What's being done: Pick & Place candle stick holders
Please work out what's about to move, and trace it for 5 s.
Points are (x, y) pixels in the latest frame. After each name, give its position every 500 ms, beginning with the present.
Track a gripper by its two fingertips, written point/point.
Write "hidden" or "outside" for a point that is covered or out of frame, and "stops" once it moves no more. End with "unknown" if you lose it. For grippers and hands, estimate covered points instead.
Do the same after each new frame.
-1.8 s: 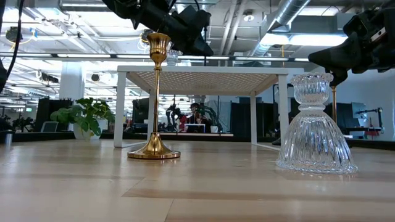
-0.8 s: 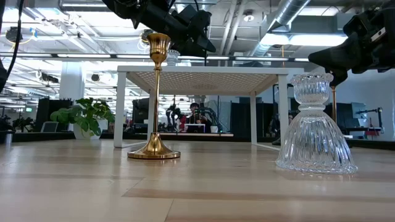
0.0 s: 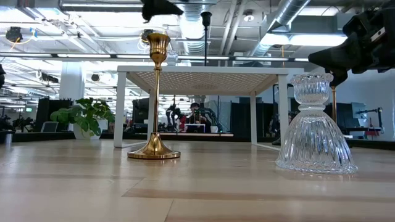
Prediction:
robot's left gripper: (182, 14)/(186, 1) (161, 12)/(161, 10) (150, 17)/(150, 16) (150, 26)/(149, 26) (149, 21)/(148, 21) (148, 21)/(148, 21) (148, 22)/(148, 21) stops
robot's right gripper: (309, 58)/(309, 58) (309, 64)/(309, 64) (316, 66)/(316, 66) (310, 37)/(310, 37) (287, 30)/(287, 30) (275, 59)/(275, 59) (306, 89)/(306, 89) (326, 90)/(326, 90) (354, 98)/(354, 98) (359, 99)/(359, 99) (355, 99)/(356, 99)

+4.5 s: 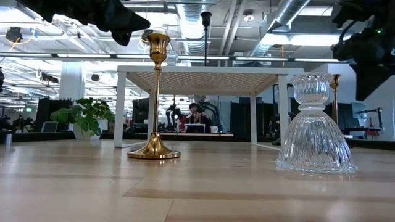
gold candlestick holder: (335, 111) (335, 111) (335, 111) (335, 111) (337, 111) (333, 103) (307, 72) (269, 41) (248, 42) (238, 46) (237, 50)
robot's left gripper: (148, 23)/(148, 23) (147, 24)/(147, 24) (147, 25)/(147, 25) (143, 38)/(143, 38) stops
robot's right gripper: (359, 99)/(359, 99) (355, 99)/(356, 99) (334, 98)/(348, 96) (328, 100)/(341, 97) (331, 109)/(337, 107) (330, 106)/(330, 106) (307, 65)/(307, 65) (268, 36)/(268, 36) (243, 46)/(243, 46) (236, 43)/(236, 43) (232, 52)/(232, 52)

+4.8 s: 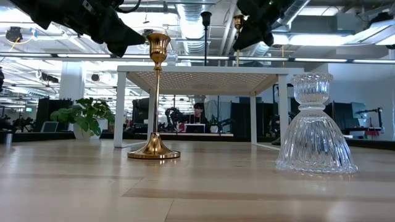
robot's right gripper: (234, 49)/(234, 49) (234, 53)/(234, 53) (235, 54)/(235, 54) (240, 57)/(243, 60) (264, 32)/(267, 36) (292, 36)/(292, 36) (292, 63)/(292, 63) (301, 84)/(301, 84) (298, 99)/(298, 99) (292, 104)/(299, 104) (285, 116)/(293, 114)

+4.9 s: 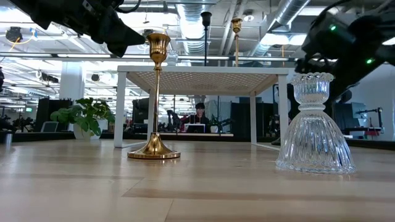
black candlestick holder: (288, 113) (288, 113) (289, 113) (290, 113) (293, 96) (292, 58) (262, 32) (228, 21) (212, 27) (207, 33) (207, 38)
robot's right gripper: (288, 116)/(297, 114) (280, 114)/(287, 112) (277, 112)/(283, 111) (279, 110)/(279, 110) (290, 100)/(290, 100) (290, 52)/(290, 52) (259, 19)/(259, 19) (226, 15)/(226, 15) (210, 22)/(210, 22) (205, 24)/(205, 24) (204, 33)/(204, 33)

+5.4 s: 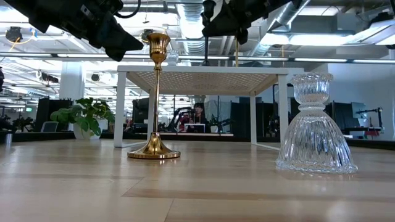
black candlestick holder: (207, 38) (207, 37) (207, 35) (207, 36) (207, 38) (207, 38) (207, 38) (207, 38) (207, 38) (205, 37) (193, 35)
white perforated metal shelf: (202, 106) (202, 106) (202, 106) (202, 106) (202, 106) (202, 106) (202, 106) (202, 106) (202, 106) (199, 106) (186, 107)
robot's left gripper: (141, 45)/(141, 44) (141, 45)/(141, 44) (141, 45)/(141, 44) (141, 45)/(141, 44) (141, 45)/(141, 44) (141, 45)/(141, 44) (128, 28)/(128, 28) (85, 31)/(85, 31) (69, 43)/(68, 43) (69, 48)/(68, 47) (64, 42)/(63, 42)
robot's right gripper: (204, 33)/(204, 33) (204, 31)/(204, 31) (204, 31)/(204, 32) (203, 30)/(204, 32) (213, 18)/(214, 23) (241, 3)/(241, 8) (269, 8)/(266, 14) (268, 9)/(267, 12) (254, 26)/(253, 28) (211, 54)/(211, 55) (208, 48)/(208, 48)

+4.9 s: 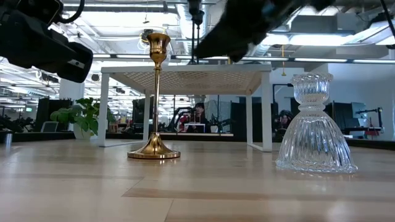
robot's left gripper: (65, 44)/(64, 43) (65, 41)/(64, 40) (65, 39)/(64, 39) (65, 39)/(64, 39) (65, 39)/(64, 39) (65, 39)/(64, 38) (72, 51)/(72, 51) (98, 82)/(98, 82) (132, 99)/(132, 99) (144, 109)/(143, 109) (158, 105)/(151, 101)
robot's right gripper: (199, 53)/(198, 54) (249, 57)/(249, 57) (252, 74)/(252, 74) (252, 81)/(252, 81) (261, 86)/(261, 86) (262, 85)/(262, 85) (274, 40)/(274, 40) (272, 9)/(272, 9) stops

